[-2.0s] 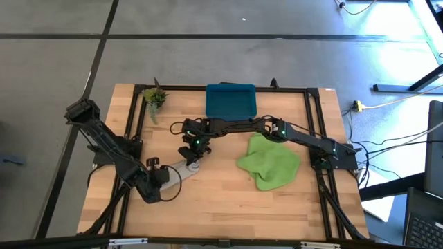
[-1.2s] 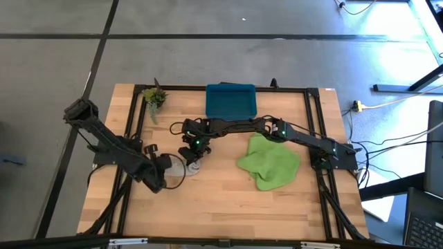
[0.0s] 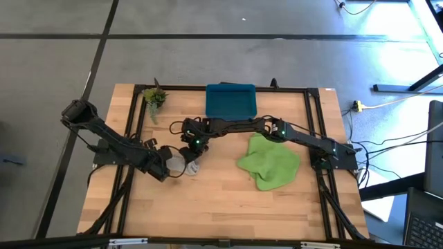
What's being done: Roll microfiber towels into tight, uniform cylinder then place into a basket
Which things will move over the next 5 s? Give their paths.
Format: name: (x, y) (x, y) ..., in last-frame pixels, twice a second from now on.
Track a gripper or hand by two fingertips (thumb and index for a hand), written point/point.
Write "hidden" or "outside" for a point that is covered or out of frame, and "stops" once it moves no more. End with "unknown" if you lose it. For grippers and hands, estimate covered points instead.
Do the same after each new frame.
robot's right gripper: (185, 164)/(187, 164) (184, 161)/(187, 160) (186, 160)/(188, 157) (189, 162)/(189, 157) (187, 165)/(186, 160) (188, 166)/(188, 161) (188, 166)/(188, 161) (188, 166)/(188, 160) (188, 173)/(188, 167) stops

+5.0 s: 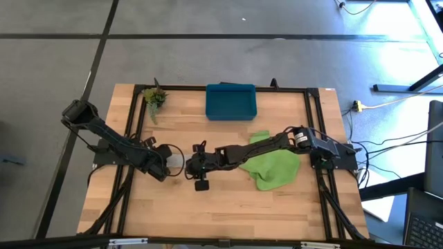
robot's right gripper: (187, 173)/(186, 167) (186, 169)/(186, 162) (183, 168)/(185, 150) (180, 166)/(181, 147) (178, 166)/(178, 148) (178, 167)/(179, 150) (182, 169)/(184, 153) (182, 169)/(184, 152) (183, 165)/(185, 153) (182, 161)/(183, 155) (182, 159)/(183, 156)

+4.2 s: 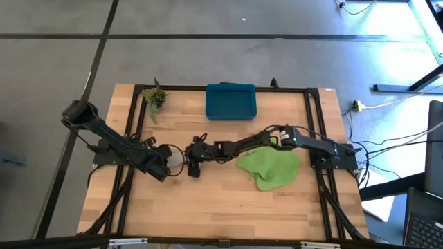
gray rolled towel: (179, 158) (179, 157) (179, 157) (179, 157) (180, 156) (183, 143) (186, 127) (210, 102) (221, 96) (221, 95) (224, 98)
robot's left gripper: (165, 154)/(166, 156) (166, 153)/(167, 155) (166, 153)/(167, 155) (165, 153)/(167, 156) (166, 154)/(168, 158) (170, 161)/(171, 165) (166, 172)/(167, 177) (164, 173)/(166, 177) (166, 168)/(167, 172) stops
robot's right gripper: (183, 162)/(184, 154) (182, 160)/(183, 156) (182, 159)/(183, 156) (182, 159)/(183, 156) (182, 160)/(183, 156) (184, 155)/(185, 153) (191, 126)/(192, 123) (213, 102)/(214, 100) (223, 95)/(224, 92) (225, 94)/(225, 92) (228, 95)/(228, 93)

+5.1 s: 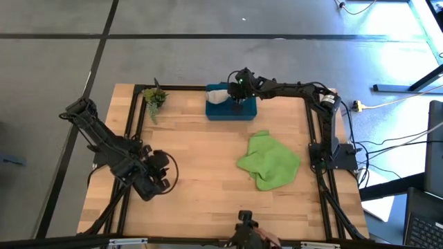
human hand: (257, 237)/(253, 228) (257, 234)/(253, 225) (252, 228)/(254, 221) (250, 225)/(255, 218) (252, 224)/(257, 217) (254, 223)/(260, 216) (254, 223)/(261, 216) (254, 223)/(261, 216) (252, 224)/(260, 217) (250, 227)/(258, 220) outside
robot's right gripper: (228, 95)/(229, 93) (228, 99)/(229, 96) (228, 99)/(229, 94) (229, 100)/(231, 91) (230, 100)/(232, 91) (232, 98)/(234, 90) (233, 98)/(235, 90) (231, 100)/(233, 92) (233, 98)/(235, 90) (233, 97)/(235, 89) (232, 92)/(234, 84)

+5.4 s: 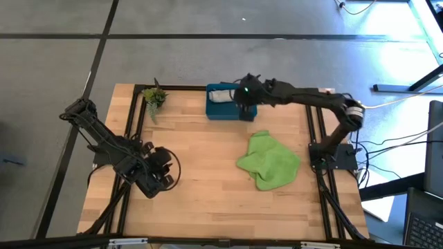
green microfiber towel: (269, 162) (269, 162) (269, 162) (269, 162) (268, 161) (261, 164) (249, 167) (238, 171) (231, 173) (226, 174) (221, 175)
robot's left gripper: (170, 160)/(172, 164) (182, 166)/(183, 170) (182, 166)/(183, 170) (182, 166)/(182, 171) (181, 168)/(181, 172) (178, 173)/(179, 178) (176, 177)/(176, 181) stops
robot's right gripper: (237, 105)/(239, 95) (248, 146)/(250, 136) (248, 190)/(250, 179) (258, 192)/(262, 183) (263, 178)/(270, 171) (245, 185)/(251, 177) (225, 189)/(229, 180) (235, 175)/(241, 166) (239, 184)/(245, 177) (226, 189)/(231, 181) (225, 182)/(230, 173)

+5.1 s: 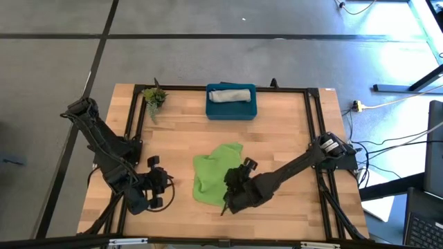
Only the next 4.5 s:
green microfiber towel: (220, 176) (220, 176) (220, 176) (220, 176) (220, 176) (220, 176) (219, 172) (217, 169) (213, 167) (210, 165)
robot's right gripper: (228, 179)/(234, 169) (239, 173)/(246, 165) (251, 182)/(260, 177) (246, 193)/(253, 186) (246, 197)/(250, 188) (243, 191)/(246, 181) (242, 183)/(244, 176) (239, 172)/(239, 171) (233, 169)/(233, 169) (213, 160)/(213, 159)

